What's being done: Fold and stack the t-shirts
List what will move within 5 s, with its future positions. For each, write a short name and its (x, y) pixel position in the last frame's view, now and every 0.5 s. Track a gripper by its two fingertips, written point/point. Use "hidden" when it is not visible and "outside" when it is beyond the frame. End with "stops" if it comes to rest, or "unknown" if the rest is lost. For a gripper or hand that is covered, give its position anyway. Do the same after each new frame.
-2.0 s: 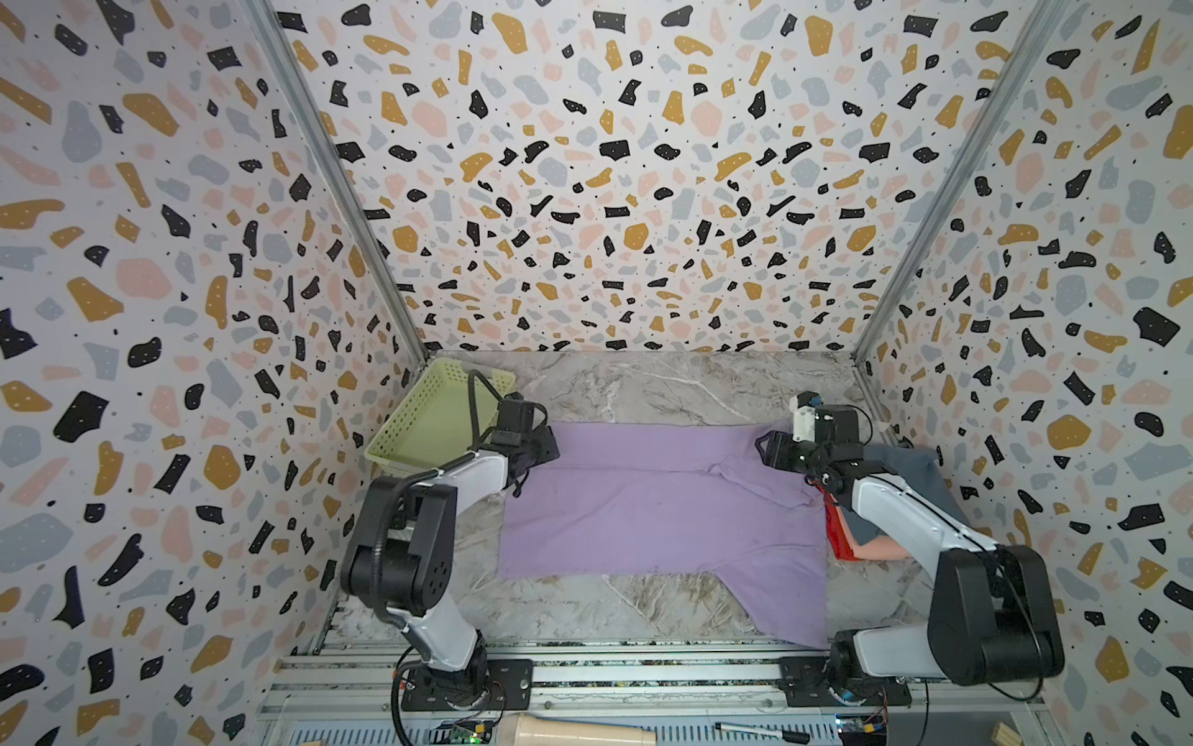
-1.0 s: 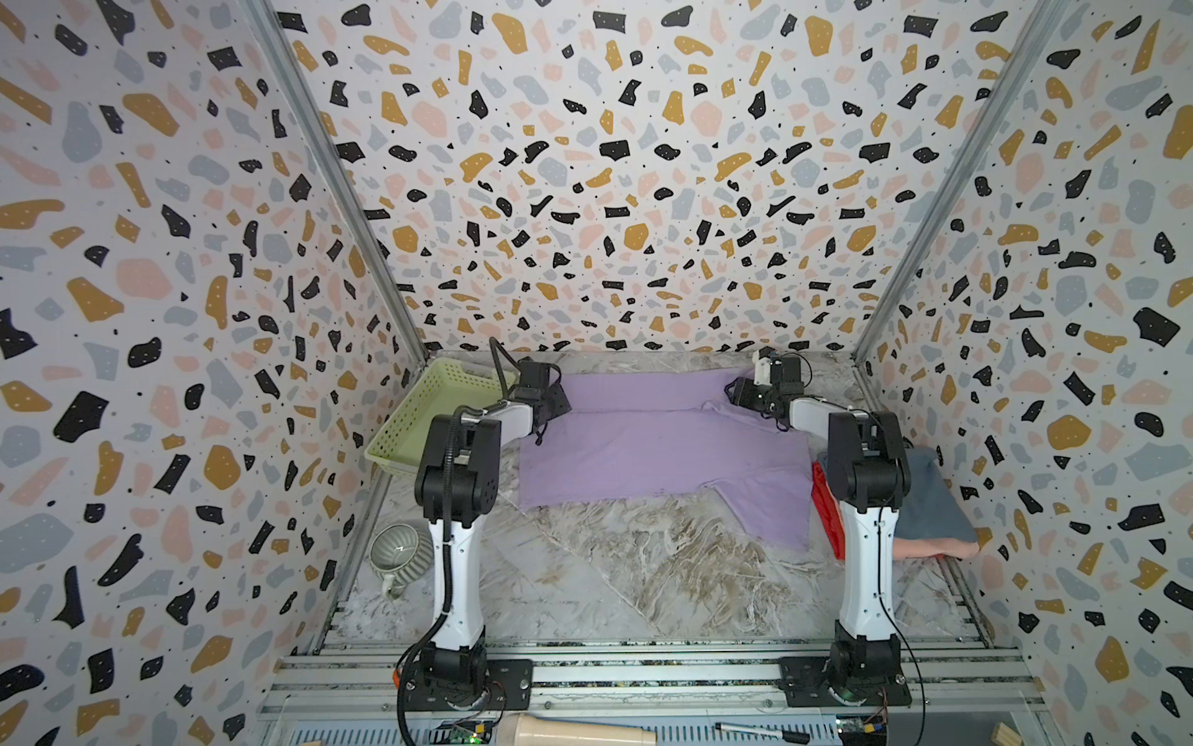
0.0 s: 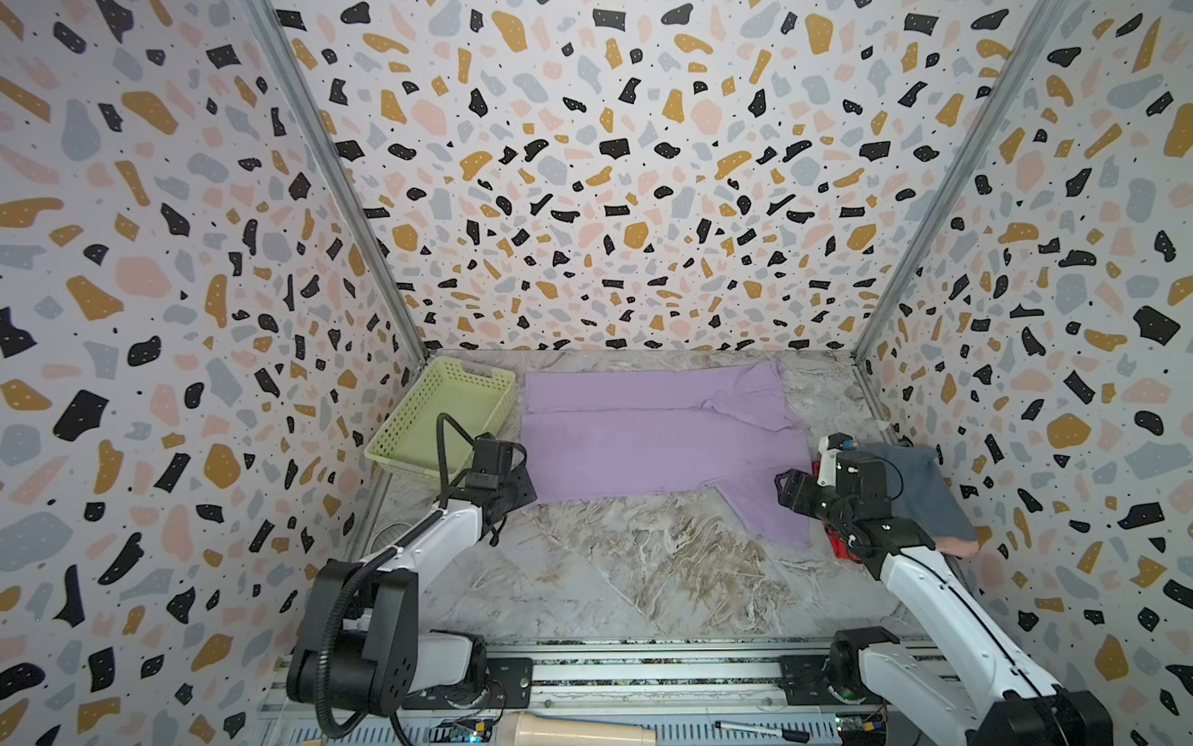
purple t-shirt: (671, 444) (671, 444) (671, 444) (671, 443) (669, 443) (661, 447) (658, 432) (655, 426) stops
robot's left gripper: (506, 494)/(529, 484) (514, 511)/(530, 503) (530, 501)/(530, 501) (531, 496)/(531, 496) (519, 489)/(519, 489) (515, 497)/(515, 497) (524, 439)/(524, 439) (518, 428)/(519, 428) (514, 425)/(514, 425) (498, 402)/(519, 391) (557, 405)/(580, 400)
robot's right gripper: (777, 478)/(807, 488) (796, 506)/(828, 526) (794, 531)/(820, 551) (796, 543)/(796, 543) (801, 515)/(801, 515) (799, 484)/(799, 484) (787, 407)/(787, 407) (772, 377)/(772, 377) (773, 373)/(774, 373) (768, 361)/(789, 373) (724, 391)/(744, 402)

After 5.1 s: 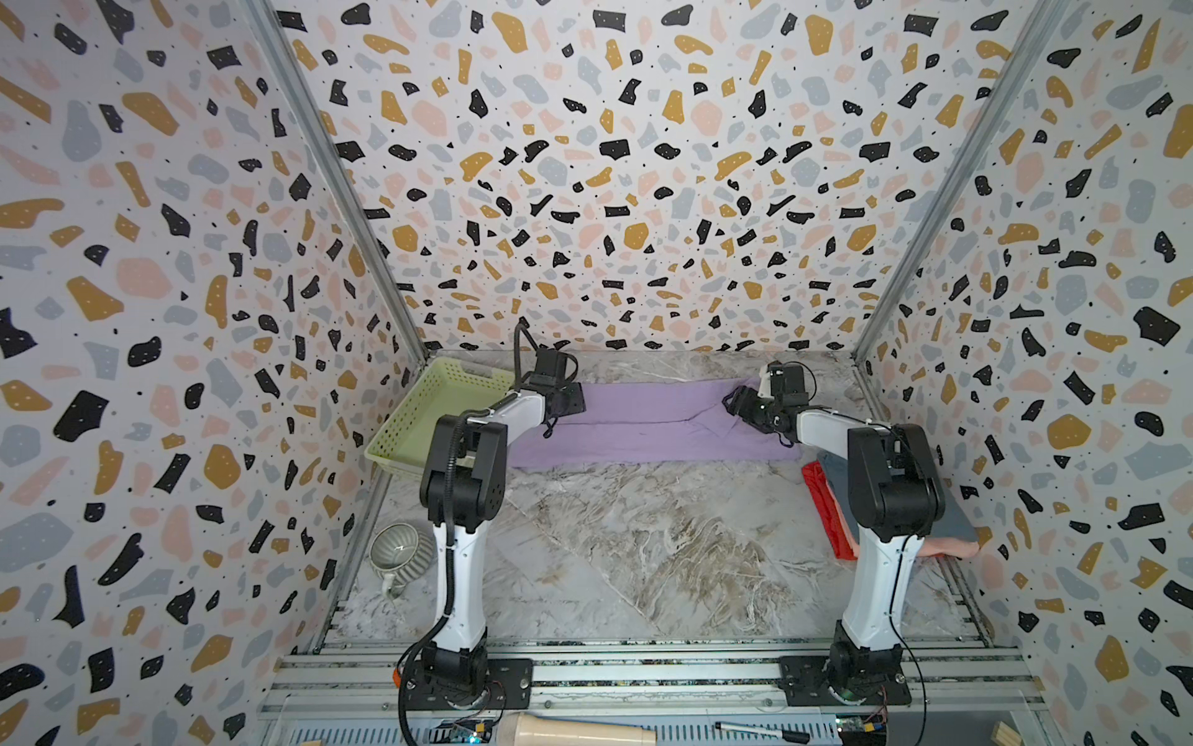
purple t-shirt: (651, 421) (651, 420) (660, 441) (661, 476) (662, 485) stops
robot's left gripper: (559, 404)/(583, 399) (559, 420)/(582, 414) (619, 492)/(642, 491) (667, 543)/(689, 548) (648, 536)/(674, 540) (614, 528)/(641, 529) (605, 550)/(631, 550) (598, 555)/(623, 554) (603, 595)/(625, 594) (611, 593)/(620, 593) (618, 600)/(618, 600)
robot's right gripper: (723, 399)/(742, 411) (723, 386)/(739, 400) (707, 363)/(720, 376) (645, 369)/(655, 378) (657, 365)/(665, 370) (661, 386)/(676, 393) (648, 394)/(662, 400) (658, 402)/(675, 406) (704, 516)/(726, 520) (715, 575)/(735, 578) (722, 589)/(722, 589)

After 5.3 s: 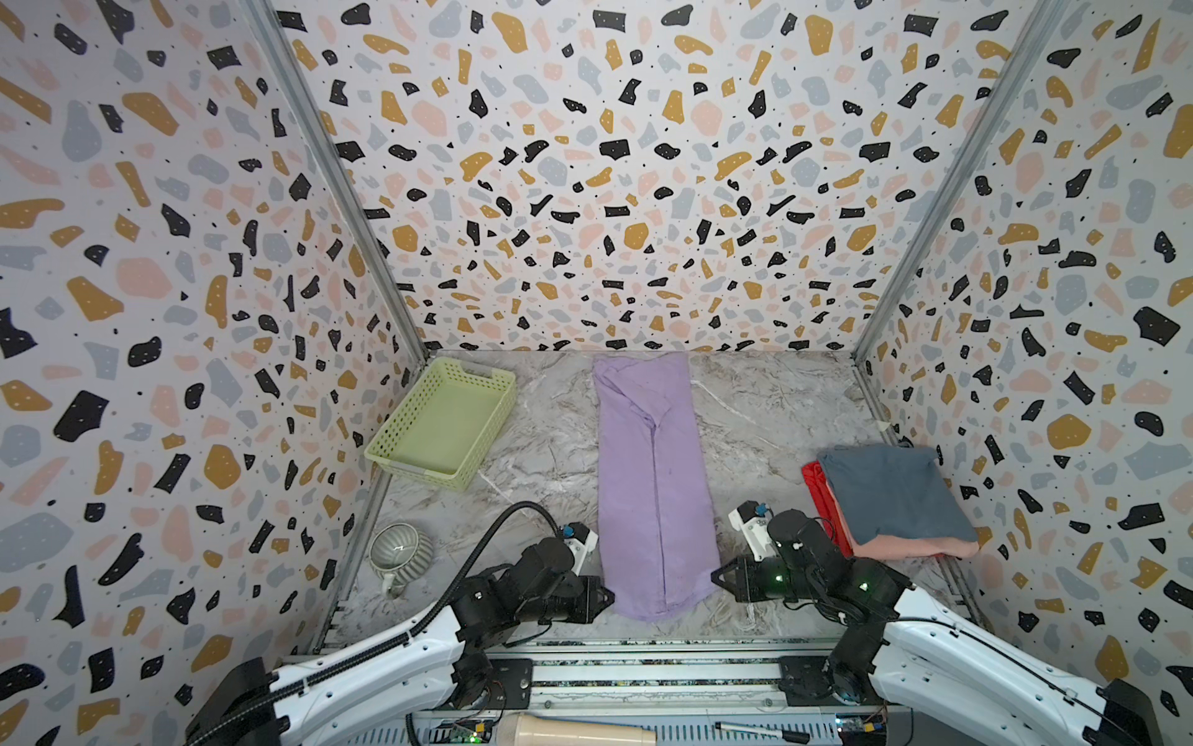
purple t-shirt: (654, 489) (649, 449) (649, 435) (651, 429) (651, 429) (651, 429) (651, 429) (662, 479) (667, 493) (671, 470) (668, 442)
robot's left gripper: (614, 598)/(614, 598) (612, 494)/(612, 494) (609, 450)/(609, 450) (586, 413)/(603, 405) (584, 462)/(606, 455) (597, 511)/(617, 503) (619, 502)/(619, 501) (614, 555)/(614, 555) (627, 519)/(627, 519) (638, 432)/(638, 432) (631, 406)/(632, 406)
robot's right gripper: (713, 578)/(713, 578) (693, 474)/(693, 474) (684, 431)/(685, 431) (693, 409)/(704, 415) (708, 454)/(726, 461) (702, 491)/(719, 499) (696, 489)/(697, 489) (711, 542)/(712, 542) (708, 538)/(709, 538) (708, 443)/(709, 443) (707, 420)/(708, 420)

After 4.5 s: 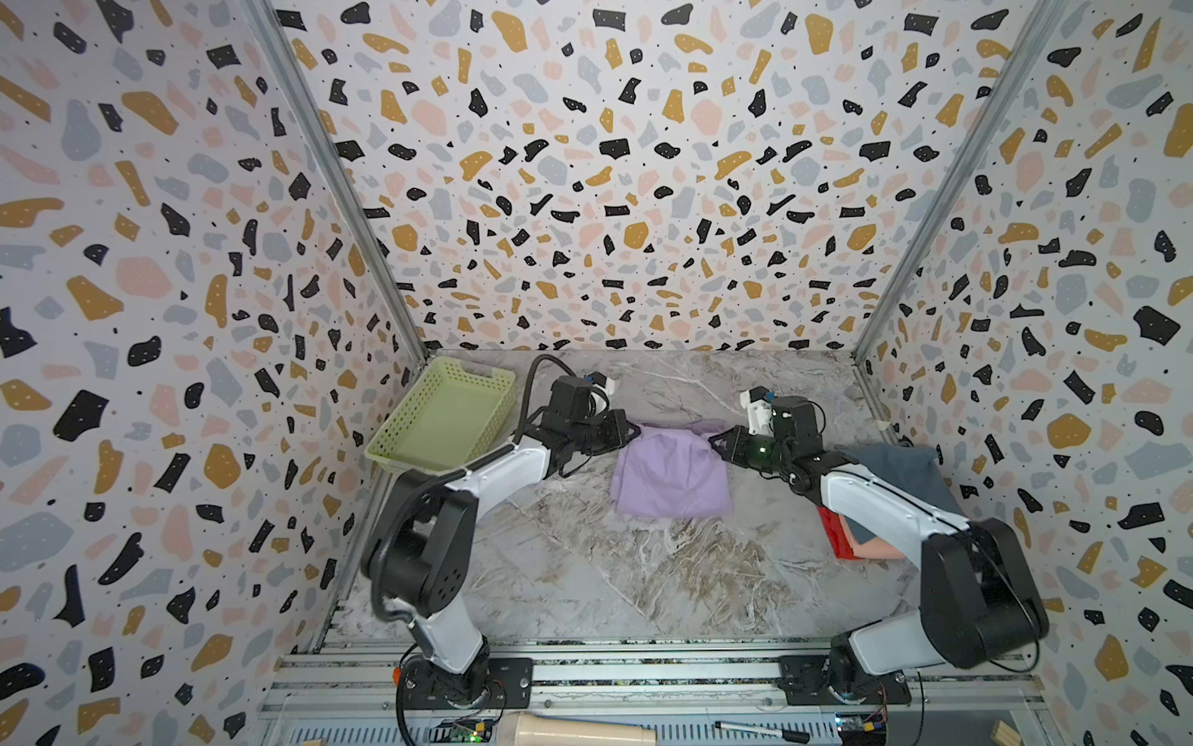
purple t-shirt: (671, 470) (668, 442) (669, 426) (671, 412) (671, 410) (671, 409) (688, 418) (717, 425) (727, 436) (729, 438) (730, 423)
robot's left gripper: (638, 432)/(638, 432) (631, 406)/(632, 406) (631, 403)/(631, 403) (634, 383)/(643, 374) (615, 384)/(629, 374) (620, 432)/(639, 427) (665, 455)/(666, 455) (713, 452)/(713, 452) (726, 465)/(726, 464) (730, 482)/(730, 482) (692, 477)/(717, 475)
robot's right gripper: (708, 443)/(709, 443) (707, 420)/(708, 420) (710, 411)/(711, 412) (709, 386)/(722, 397) (716, 384)/(732, 395) (690, 427)/(711, 432) (728, 427)/(753, 440) (736, 469)/(751, 496) (738, 449)/(741, 477) (737, 463)/(738, 468) (748, 421)/(750, 423)

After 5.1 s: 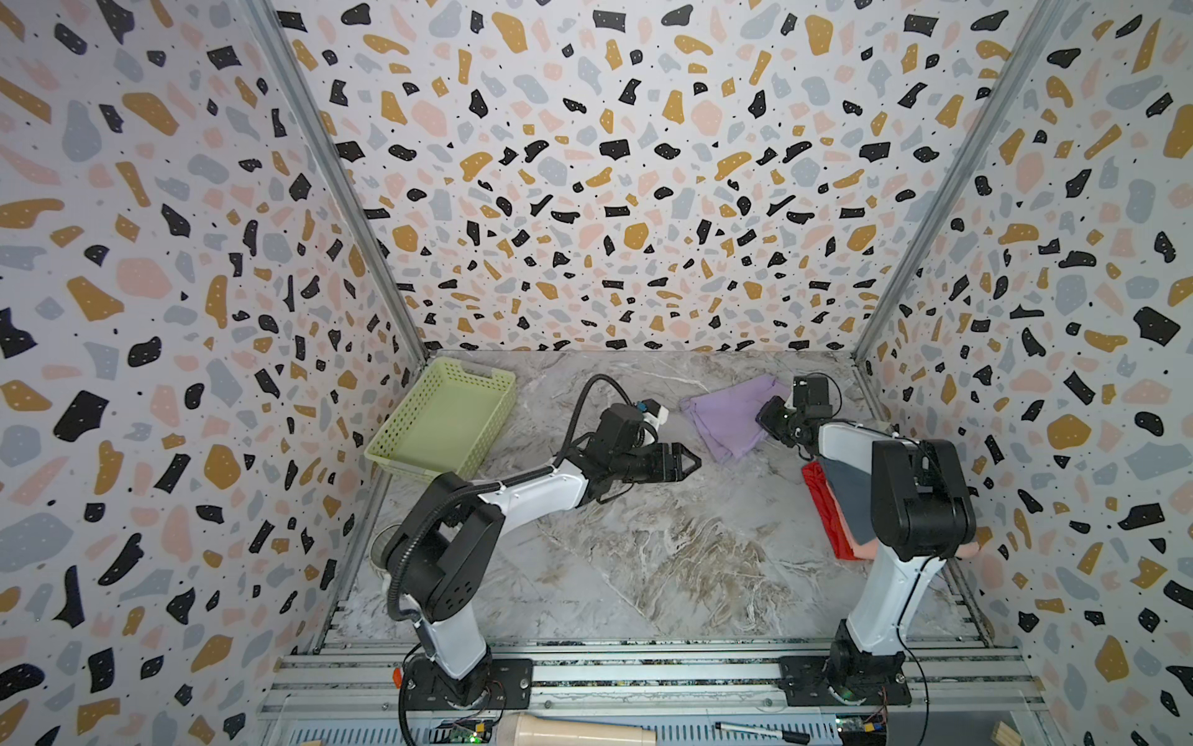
purple t-shirt: (733, 416) (792, 421) (828, 419) (859, 431) (882, 452) (889, 485) (892, 487) (890, 489) (887, 490) (900, 492) (900, 492)
robot's left gripper: (675, 466)/(701, 464) (656, 467)/(683, 465) (660, 478)/(684, 473) (661, 481)/(683, 474) (666, 478)/(687, 471) (668, 478)/(689, 471) (668, 478)/(689, 470) (673, 448)/(696, 446) (639, 419)/(668, 422) (495, 395)/(550, 392) (429, 477)/(479, 458)
robot's right gripper: (760, 415)/(762, 417) (821, 423)/(824, 425) (853, 403)/(856, 405) (887, 408)/(889, 410) (908, 446)/(911, 449) (930, 477)/(947, 505) (954, 458)/(973, 488) (909, 490)/(925, 519) (901, 465)/(918, 493) (769, 416)/(813, 421) (785, 455)/(833, 460)

